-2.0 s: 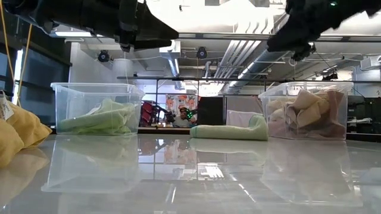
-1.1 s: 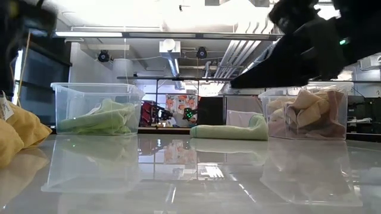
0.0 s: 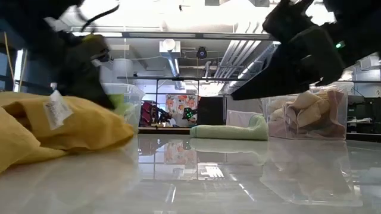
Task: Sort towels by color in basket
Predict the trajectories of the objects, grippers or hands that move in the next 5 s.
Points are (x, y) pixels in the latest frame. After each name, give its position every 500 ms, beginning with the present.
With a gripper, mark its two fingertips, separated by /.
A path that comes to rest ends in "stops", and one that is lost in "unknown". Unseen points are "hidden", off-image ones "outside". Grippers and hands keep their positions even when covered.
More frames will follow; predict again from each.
lime green towel: (108, 116) (123, 71) (114, 76) (110, 96) (113, 102) (113, 108) stops
yellow towel: (51, 129) (60, 129) (60, 129) (60, 129) (60, 129) (60, 129) (60, 129) (60, 129) (60, 129) (60, 128) (76, 130)
robot's left gripper: (111, 108)/(112, 108) (145, 41)/(145, 41) (120, 59)/(120, 59) (109, 78)/(113, 80) (109, 74)/(115, 75) (113, 104)/(116, 105) (114, 104)/(116, 104) (119, 69)/(121, 68) (139, 54)/(139, 52) (74, 67)/(70, 63) (87, 133)/(82, 130)
robot's right gripper: (234, 95)/(233, 96) (245, 68)/(246, 69) (248, 77)/(249, 79) (249, 80)/(250, 81) (246, 81)/(248, 82) (244, 83)/(246, 85) stops

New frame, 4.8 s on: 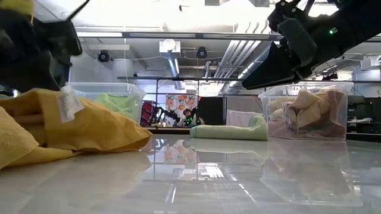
yellow towel: (60, 127) (101, 133) (158, 126) (153, 98) (110, 104) (241, 45) (251, 115) (254, 128) (255, 129) (263, 138) (249, 137)
robot's left gripper: (73, 115)/(70, 111) (123, 139)/(114, 143) (208, 96)/(208, 96) (181, 22)/(181, 22) (143, 47)/(143, 47) outside (194, 80)/(194, 80) (206, 80)/(206, 79) (166, 79)/(165, 78) (189, 129)/(191, 132) (183, 137)/(185, 139)
robot's right gripper: (244, 84)/(246, 86) (244, 84)/(246, 86) (248, 72)/(250, 75) (255, 25)/(253, 32) (248, 29)/(247, 35) outside outside (250, 17)/(247, 25) (224, 69)/(220, 79) (219, 131)/(214, 128) (248, 66)/(232, 80)

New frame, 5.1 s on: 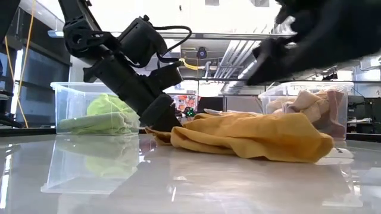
yellow towel: (245, 136) (230, 134) (220, 94) (213, 117) (210, 122) (221, 129) (229, 126) (238, 122) (231, 125) (221, 130) (277, 65)
robot's left gripper: (183, 137)/(185, 139) (184, 136)/(186, 139) (200, 121)/(201, 123) (203, 107)/(203, 109) (196, 39)/(190, 34) (180, 124)/(181, 127) (189, 138)/(191, 140) (192, 141)/(194, 143) (193, 140)/(195, 142) (188, 116)/(189, 117) (172, 102)/(175, 106)
robot's right gripper: (279, 70)/(247, 82) (260, 149)/(255, 147) (232, 51)/(232, 51) (225, 131)/(227, 132) (226, 142)/(229, 143) (231, 124)/(235, 128) (219, 82)/(219, 90) (205, 67)/(208, 77) (221, 148)/(226, 145) (225, 160)/(225, 159) (268, 63)/(269, 63)

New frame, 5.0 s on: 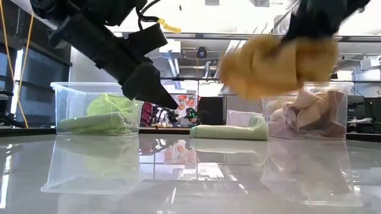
yellow towel: (277, 65) (301, 53) (303, 90) (304, 96) (304, 98) (304, 106) stops
pale green folded towel: (231, 131) (231, 131) (231, 131) (231, 131) (231, 131) (231, 131) (231, 131) (231, 131) (231, 131) (227, 131) (207, 134)
robot's left gripper: (172, 102)/(175, 106) (176, 100)/(179, 103) (177, 99)/(179, 102) (177, 99)/(180, 102) (177, 99)/(180, 102) (177, 99)/(180, 101) (177, 99)/(180, 101) (177, 98)/(180, 101) (153, 84)/(155, 87) (148, 89)/(151, 92) (183, 101)/(185, 105)
robot's right gripper: (268, 63)/(269, 63) (298, 50)/(300, 49) (301, 98)/(303, 97) (298, 80)/(305, 80) (298, 92)/(301, 91) (300, 109)/(303, 108) (282, 63)/(288, 64) (243, 68)/(246, 73) (226, 120)/(230, 119) (228, 145)/(228, 145) (210, 137)/(210, 137)

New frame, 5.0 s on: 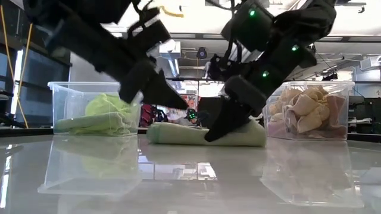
pale green folded towel: (207, 134) (206, 134) (205, 134) (185, 131) (136, 12) (109, 52) (101, 80) (99, 98) (97, 105) stops
robot's left gripper: (183, 101)/(185, 105) (175, 133)/(180, 142) (170, 150)/(172, 155) (167, 134)/(167, 135) (124, 6)/(125, 6) (91, 44)/(92, 44) (98, 73)/(98, 74) (99, 48)/(103, 53) (128, 39)/(130, 32) (137, 34)/(135, 25) (137, 34)/(137, 26)
robot's right gripper: (210, 137)/(210, 137) (207, 134)/(207, 134) (206, 136)/(207, 136) (225, 50)/(228, 52) (239, 48)/(241, 49) (238, 54)/(240, 54) (236, 56)/(239, 56) (236, 55)/(239, 57) (219, 64)/(221, 67) (268, 5)/(263, 16) (311, 21)/(304, 31)

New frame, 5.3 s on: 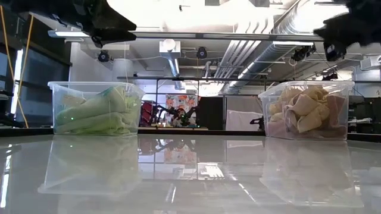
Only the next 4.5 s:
robot's left gripper: (136, 38)/(136, 30) (136, 36)/(137, 27) (133, 33)/(134, 24) (108, 32)/(101, 20) (100, 37)/(88, 27) (101, 55)/(91, 47) (90, 69)/(89, 69) (89, 69)/(89, 69) (89, 67)/(89, 67) (88, 38)/(88, 38)
robot's right gripper: (323, 23)/(314, 31) (315, 51)/(308, 58) (303, 65)/(297, 71) (300, 78)/(296, 84) (300, 78)/(296, 84) (300, 78)/(296, 84) (300, 78)/(296, 84) (300, 78)/(296, 84) (300, 78)/(296, 84) (302, 59)/(297, 66)

